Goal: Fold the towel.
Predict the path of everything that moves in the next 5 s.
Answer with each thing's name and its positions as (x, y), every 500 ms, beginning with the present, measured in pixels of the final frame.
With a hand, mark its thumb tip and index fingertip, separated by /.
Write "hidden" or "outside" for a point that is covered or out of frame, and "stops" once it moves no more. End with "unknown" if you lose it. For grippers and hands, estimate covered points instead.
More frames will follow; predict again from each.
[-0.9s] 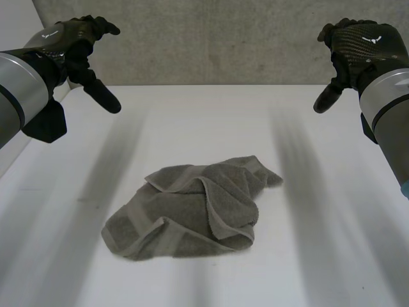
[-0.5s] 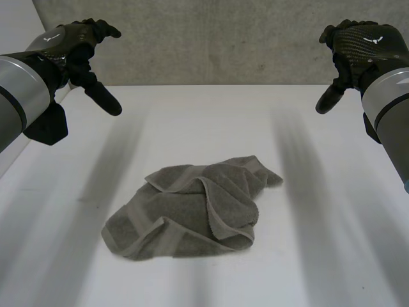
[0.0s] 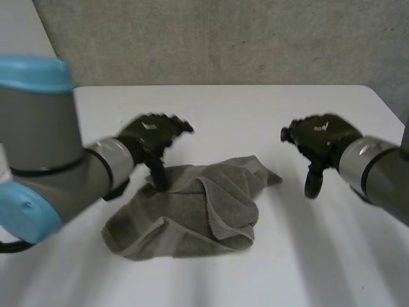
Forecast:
gray towel: (191, 209) (191, 209) (193, 203) (199, 139) (212, 91) (221, 160) (215, 170) (211, 173) (243, 120) (233, 169) (208, 65)
left robot hand: (162, 188)/(192, 130) (198, 191)/(213, 168) (203, 170)/(213, 151) (172, 100)/(178, 84) (131, 80)/(135, 68) (138, 184)/(143, 172) (118, 190)/(125, 177) (107, 191)/(113, 178) (88, 119)/(95, 105) (131, 132)/(138, 118) (107, 56)/(114, 40)
right robot hand: (311, 195)/(283, 139) (267, 264)/(254, 204) (257, 220)/(251, 184) (253, 134)/(247, 111) (256, 110)/(237, 79) (261, 197)/(230, 157) (273, 168)/(236, 130) (259, 148)/(244, 138) (405, 67)/(393, 51) (336, 116)/(318, 100) (336, 56)/(323, 35)

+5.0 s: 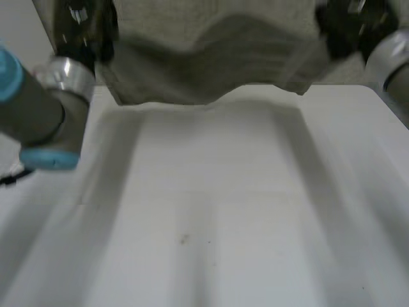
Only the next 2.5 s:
gray towel: (208, 65) (203, 155) (206, 155) (210, 158) (215, 163) (220, 167)
left robot hand: (107, 56)/(114, 40) (127, 196)/(135, 178) (116, 193)/(123, 173) (113, 183)/(119, 164) (113, 167)/(119, 152) (114, 152)/(118, 140)
right robot hand: (336, 56)/(323, 35) (327, 192)/(315, 178) (333, 190)/(325, 177) (334, 178)/(326, 166) (331, 161)/(323, 150) (327, 143)/(319, 133)

